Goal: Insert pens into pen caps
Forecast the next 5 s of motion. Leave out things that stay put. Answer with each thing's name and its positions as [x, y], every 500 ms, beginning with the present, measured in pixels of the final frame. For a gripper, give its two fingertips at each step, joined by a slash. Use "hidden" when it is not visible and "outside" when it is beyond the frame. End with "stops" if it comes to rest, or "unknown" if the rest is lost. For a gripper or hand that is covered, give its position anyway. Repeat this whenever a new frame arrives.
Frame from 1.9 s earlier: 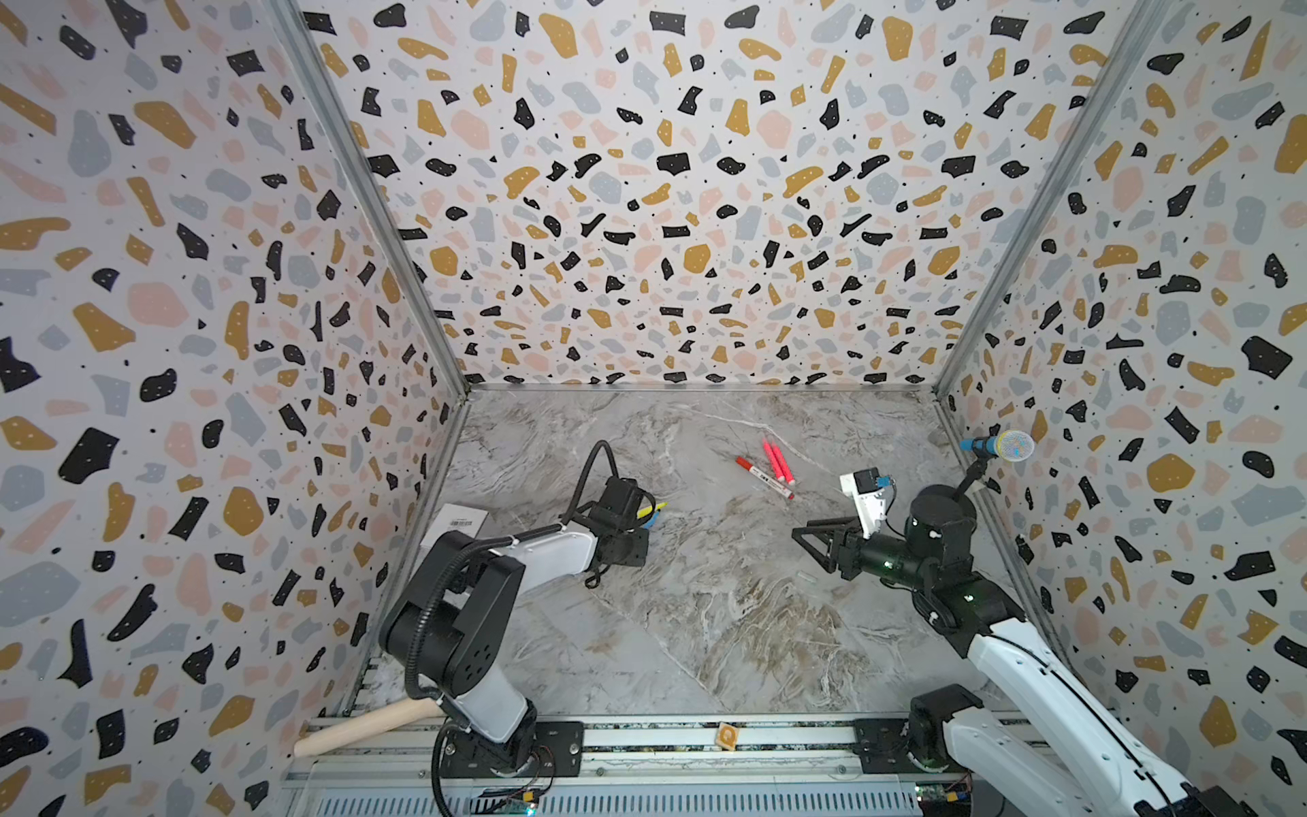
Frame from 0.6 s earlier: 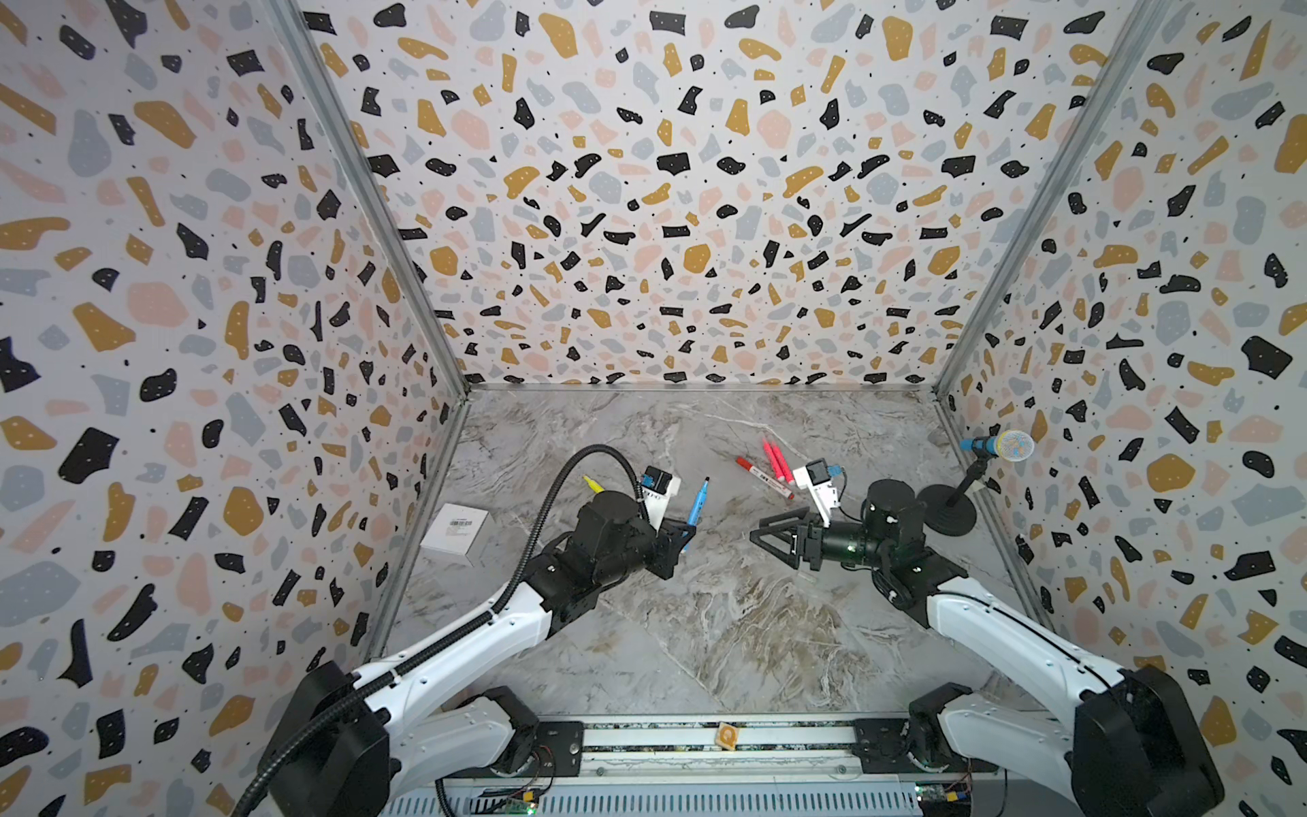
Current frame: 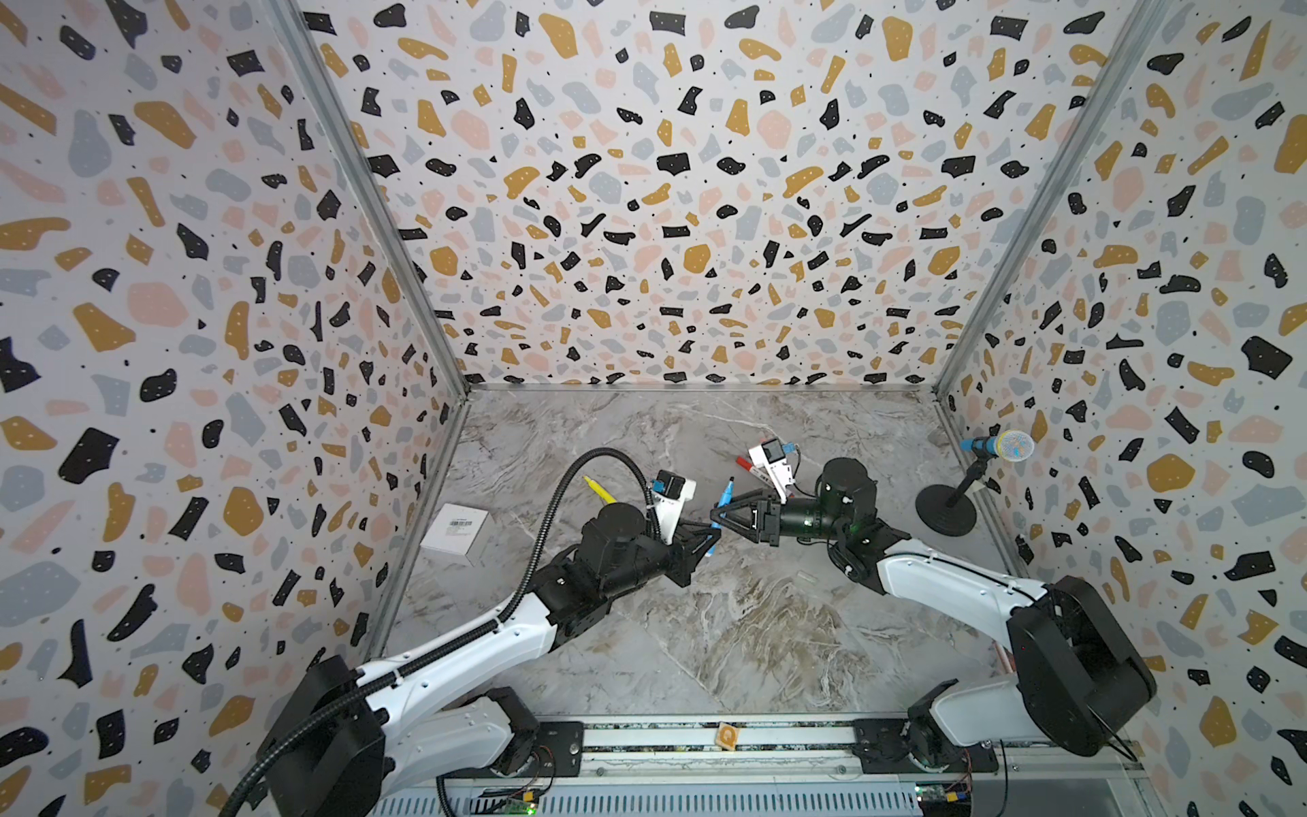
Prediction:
blue pen: [721, 511] [721, 515] [721, 519] [717, 521] [713, 519] [701, 534] [692, 546] stops
left gripper: [717, 527]/[721, 535] [717, 529]/[731, 545] [721, 531]/[733, 543] [723, 533]/[733, 543] [723, 533]/[729, 541] [713, 550]/[719, 558] [704, 564]/[710, 572] stops
right gripper: [721, 507]/[711, 517] [717, 511]/[711, 517] [719, 513]/[713, 519] [715, 515]/[707, 525] [731, 504]/[721, 525] [782, 510]/[775, 525] [822, 516]/[818, 526] [814, 522]/[810, 532] [797, 527]/[793, 537] stops

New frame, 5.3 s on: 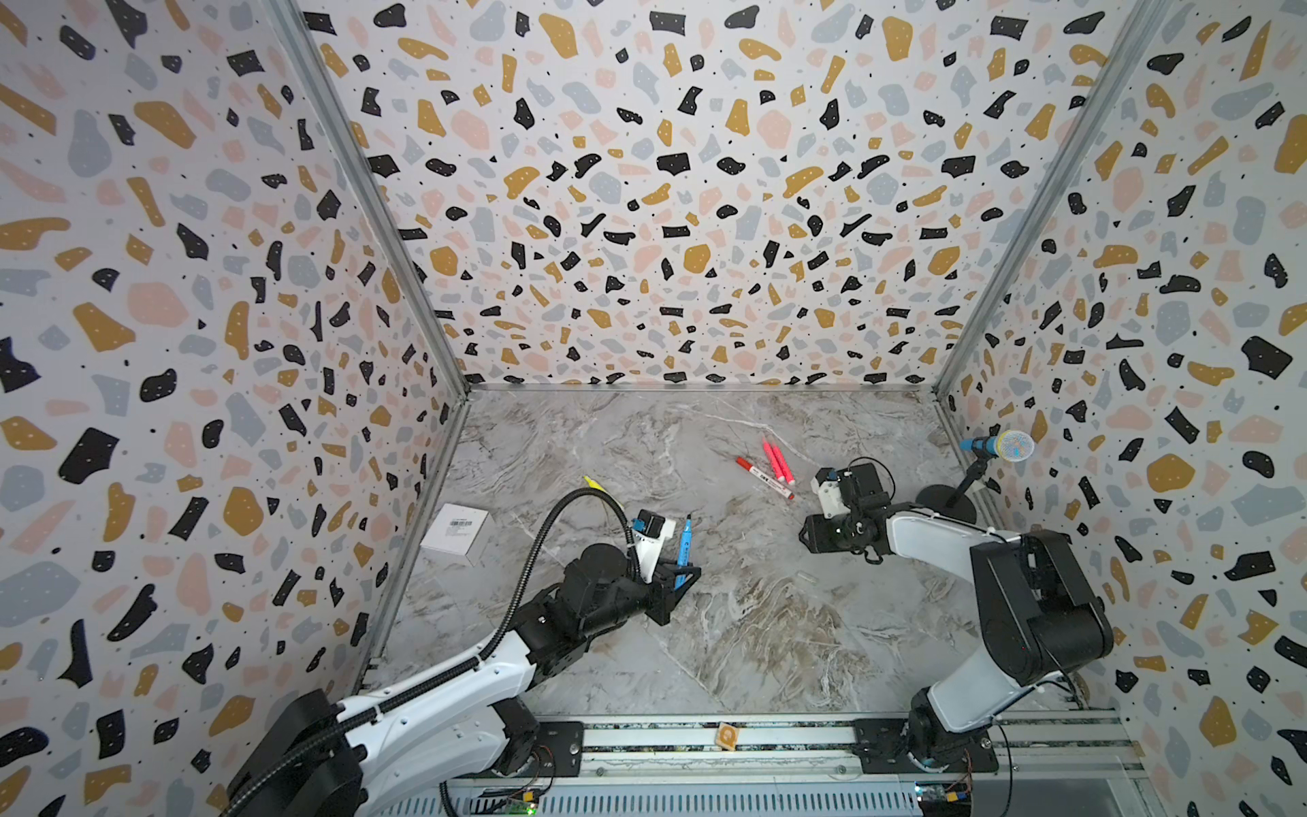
blue pen: [684, 549] [682, 549] [680, 551] [684, 558] [721, 559] [736, 560] stops
clear pen cap: hidden hidden hidden [786, 513] [760, 505] [748, 504] [745, 508] [742, 511] stops
left gripper: [696, 566]/[700, 574] [694, 566]/[698, 574] [692, 566]/[696, 574] [698, 574]/[703, 582] [736, 577]/[740, 585] [752, 577]/[756, 585] stops
right gripper: [805, 527]/[798, 537] [807, 531]/[803, 541] [803, 527]/[805, 541] [786, 511]/[784, 517] [760, 502]/[758, 508] [748, 501]/[746, 507] [745, 505]/[743, 511] [742, 509]/[740, 515] [744, 519]/[741, 536] [742, 499]/[737, 526] [728, 473]/[723, 492]

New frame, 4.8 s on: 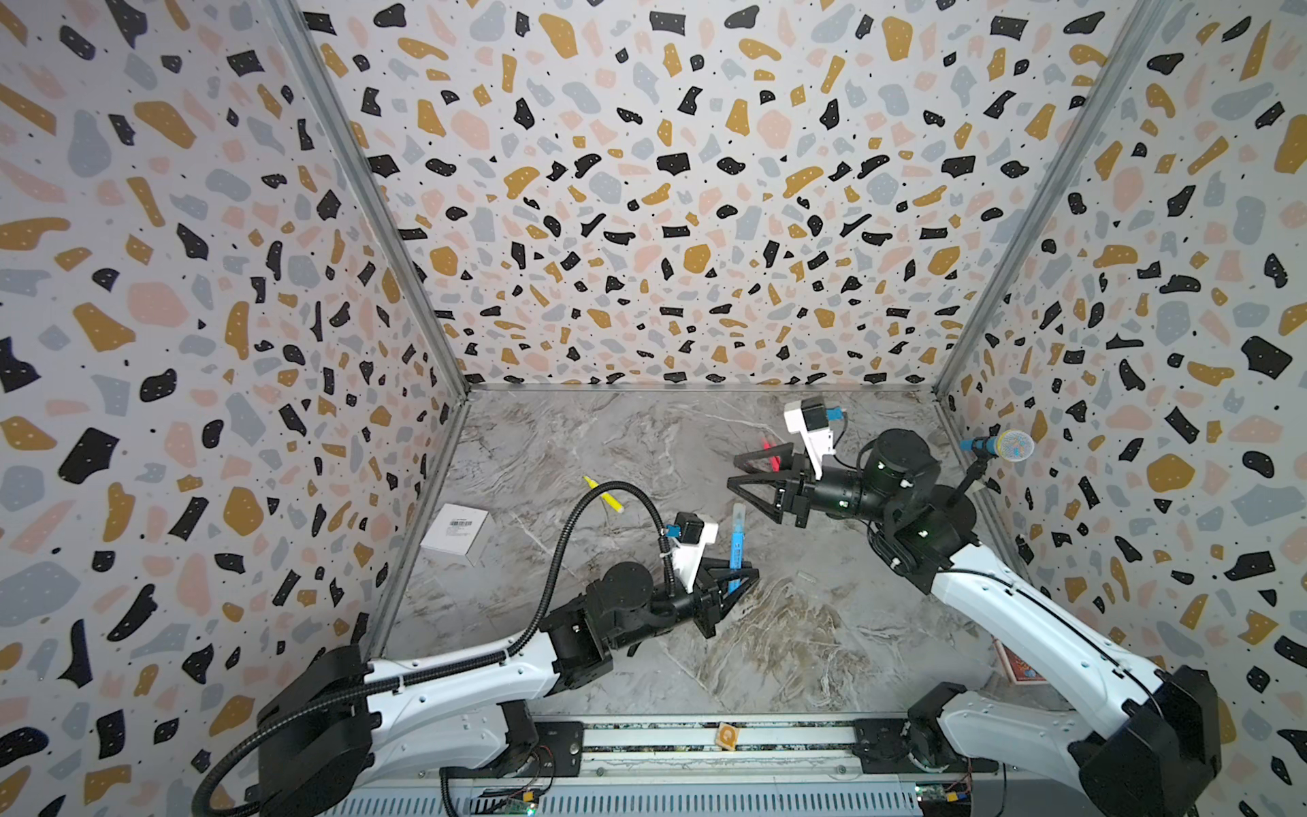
blue pen: [735, 556] [733, 561] [728, 566] [723, 571] [717, 576] hidden hidden [766, 500] stops
clear pen cap: [737, 517] [737, 522] hidden hidden hidden hidden hidden [776, 521] stops
left gripper: [754, 568]/[758, 576] [752, 571]/[756, 579] [745, 577]/[750, 585] [737, 584]/[742, 592] [729, 590]/[735, 598] [738, 529]/[740, 543] [743, 497]/[744, 514] [702, 483]/[707, 502] [612, 486]/[622, 500] [618, 485]/[628, 497] [627, 479]/[637, 492]
right gripper: [733, 458]/[727, 482] [721, 497]/[717, 508] [718, 510]/[714, 518] [716, 516]/[713, 524] [715, 523]/[713, 531] [785, 483]/[781, 490] [810, 481]/[808, 487] [804, 485]/[802, 491] stops

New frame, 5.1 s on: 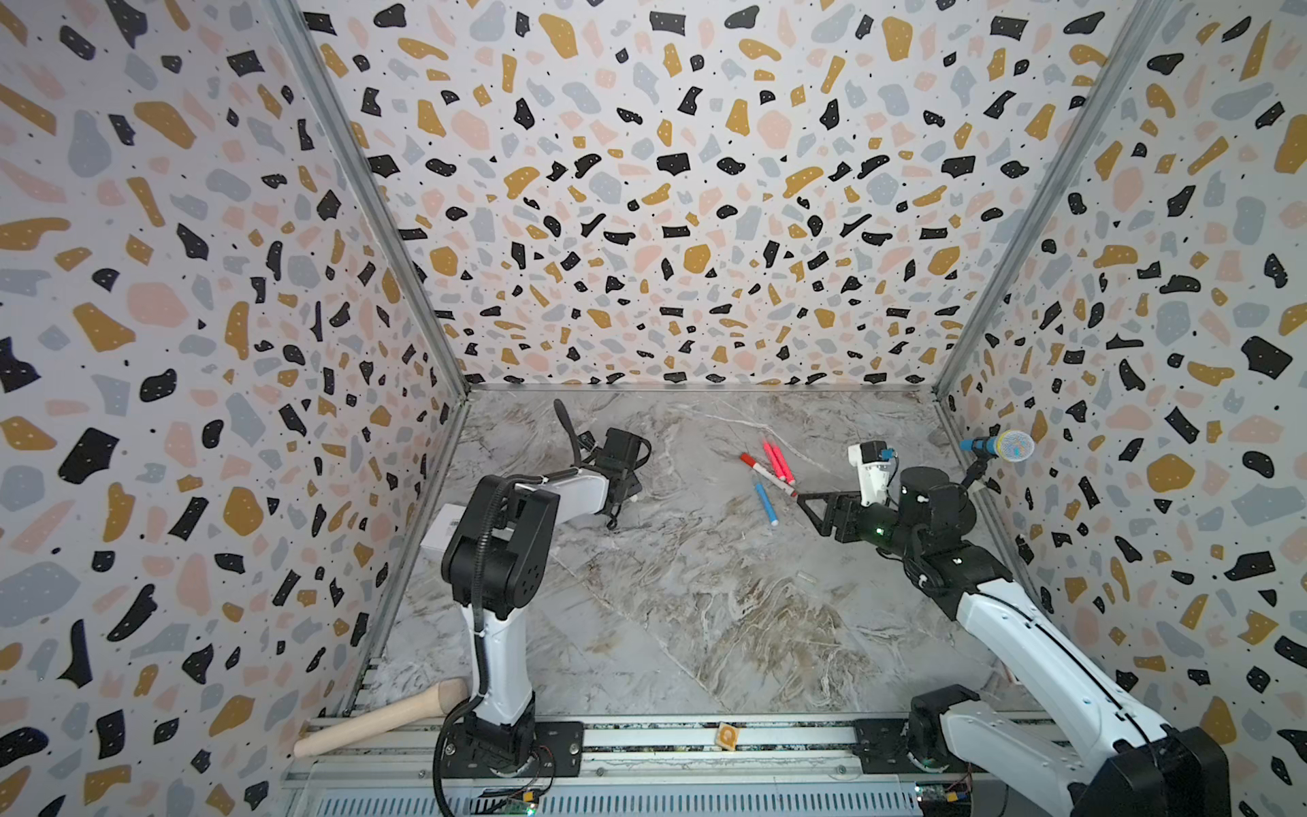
yellow pen: hidden hidden hidden [670, 519] [707, 528] [719, 528] [722, 527] [716, 525] [700, 526] [676, 543] [670, 541]
left gripper: [629, 478]/[639, 490] [631, 478]/[641, 490] [635, 498]/[639, 513] [676, 527]/[679, 538] [709, 531]/[711, 539] [722, 533]/[727, 543] [729, 536]/[736, 546] [728, 536]/[733, 545] [714, 539]/[718, 547] [690, 556]/[694, 564] [684, 551]/[688, 560]
right gripper: [798, 492]/[796, 498] [798, 492]/[796, 498] [798, 492]/[796, 498] [773, 516]/[763, 527] [738, 519]/[727, 532] [720, 510]/[712, 519] [716, 508]/[710, 515] [735, 500]/[728, 508] [768, 504]/[760, 513] [780, 586]/[774, 594] [784, 576]/[778, 584]

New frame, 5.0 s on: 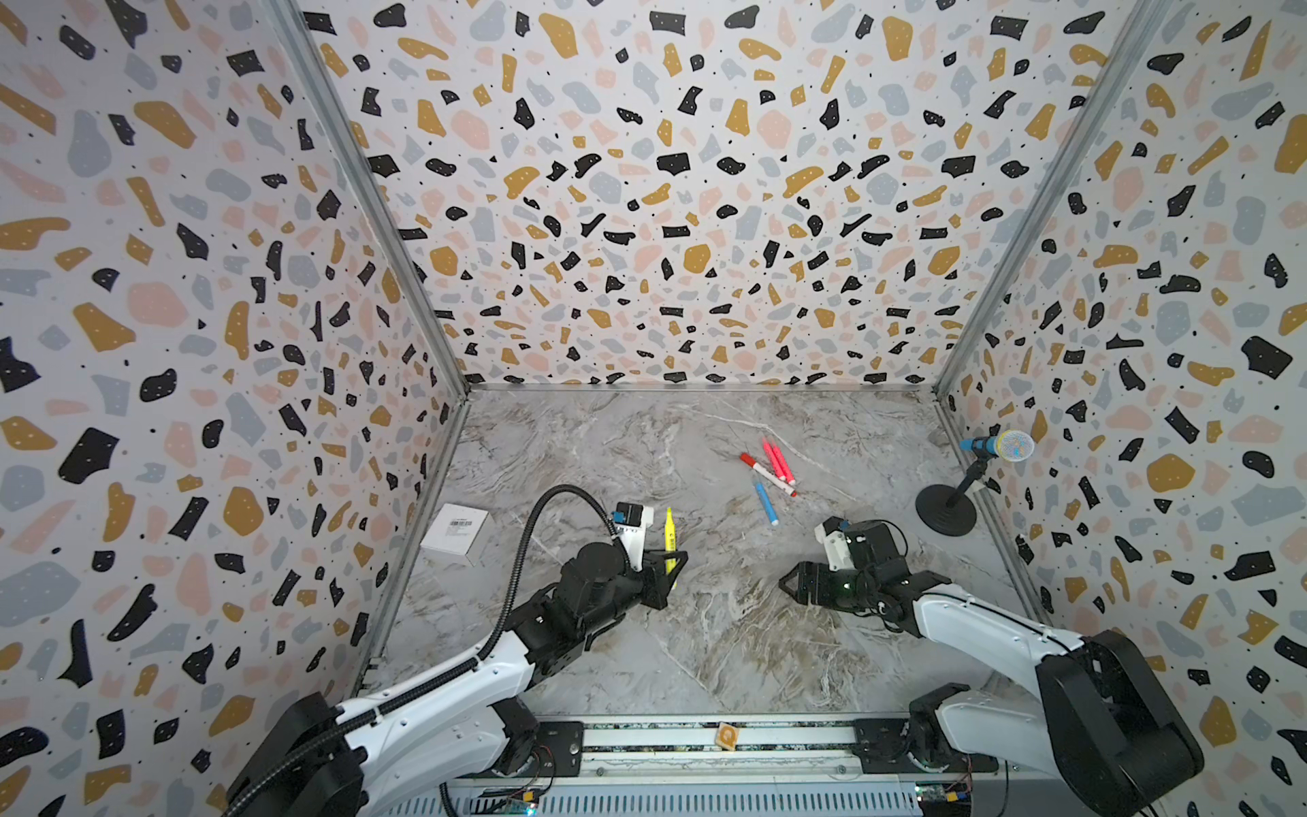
yellow pen: [670, 541] [661, 539] [659, 539] [657, 540] [656, 543] [651, 544] [647, 546] [642, 548] stops
left gripper: [684, 551]/[688, 560] [678, 549]/[680, 558] [675, 549]/[677, 558] [673, 551]/[676, 558] [670, 556]/[674, 562] [666, 556]/[669, 563] [663, 556]/[665, 564] [659, 558]/[661, 566] stops
right gripper: [784, 576]/[778, 584] [784, 556]/[779, 564] [778, 552]/[773, 561] [765, 557]/[761, 566] [741, 564]/[737, 574] [734, 584]/[730, 594] [727, 605]/[724, 615] [721, 623]/[719, 634] [721, 623]/[722, 636] [729, 611]/[739, 631] [739, 606]/[751, 626]

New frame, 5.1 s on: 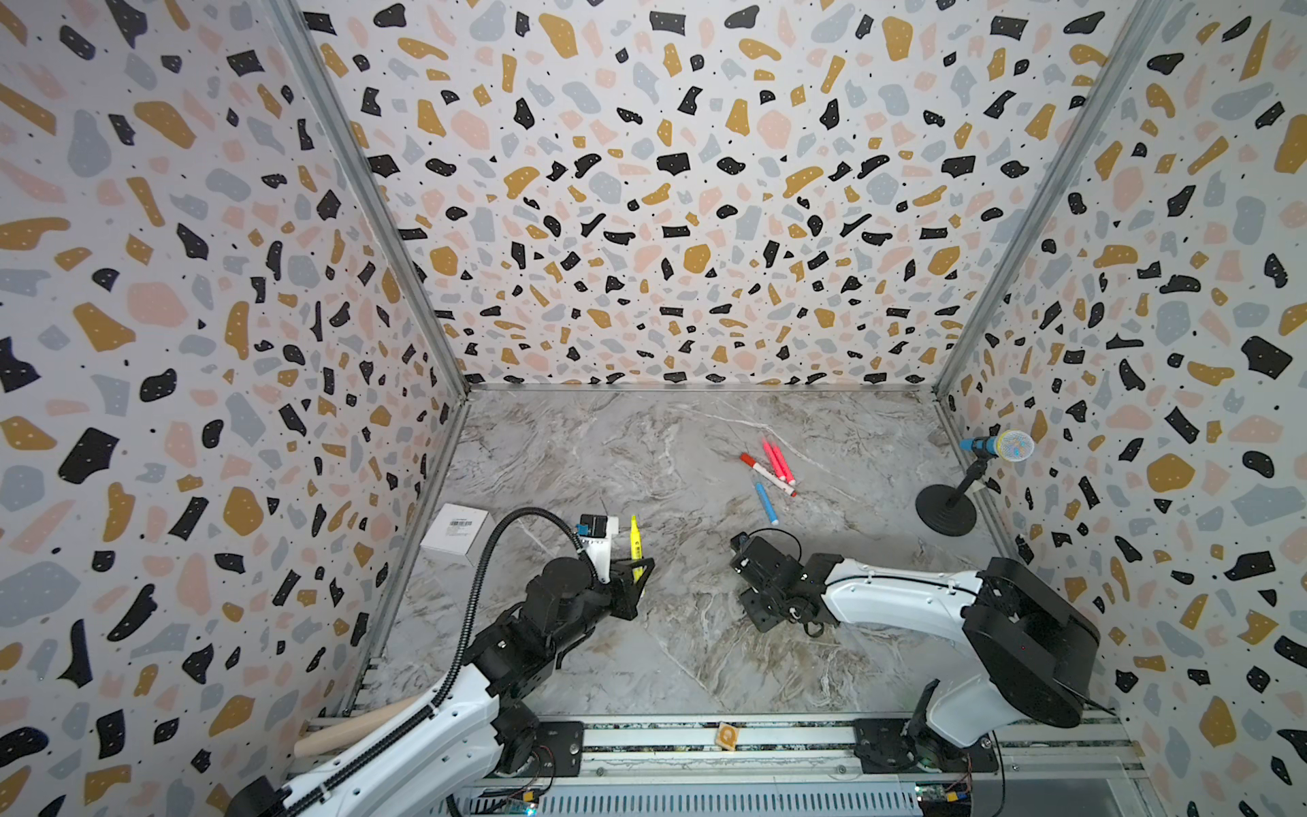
yellow pen: [635, 547] [634, 546] [633, 545] [633, 545] [633, 546] [634, 548] [636, 550] [651, 565] [691, 587] [719, 587] [723, 579]
clear pen cap: hidden hidden hidden [745, 605] [745, 605] [745, 605] [745, 605] [739, 575] [729, 538] stops
left gripper: [651, 558]/[653, 566] [650, 557]/[653, 565] [649, 556]/[653, 564] [649, 556]/[653, 564] [650, 556]/[652, 564] [651, 558]/[653, 566] [652, 561]/[655, 569] [666, 578]/[669, 586] [705, 602]/[709, 610] [732, 601]/[736, 609] [738, 593]/[743, 601]
right gripper: [741, 605]/[754, 625] [742, 605]/[756, 626] [745, 601]/[759, 624] [748, 585]/[762, 609] [742, 579]/[754, 602] [736, 585]/[747, 607] [732, 588]/[742, 610] [732, 565]/[738, 578] [728, 534]/[728, 540] stops

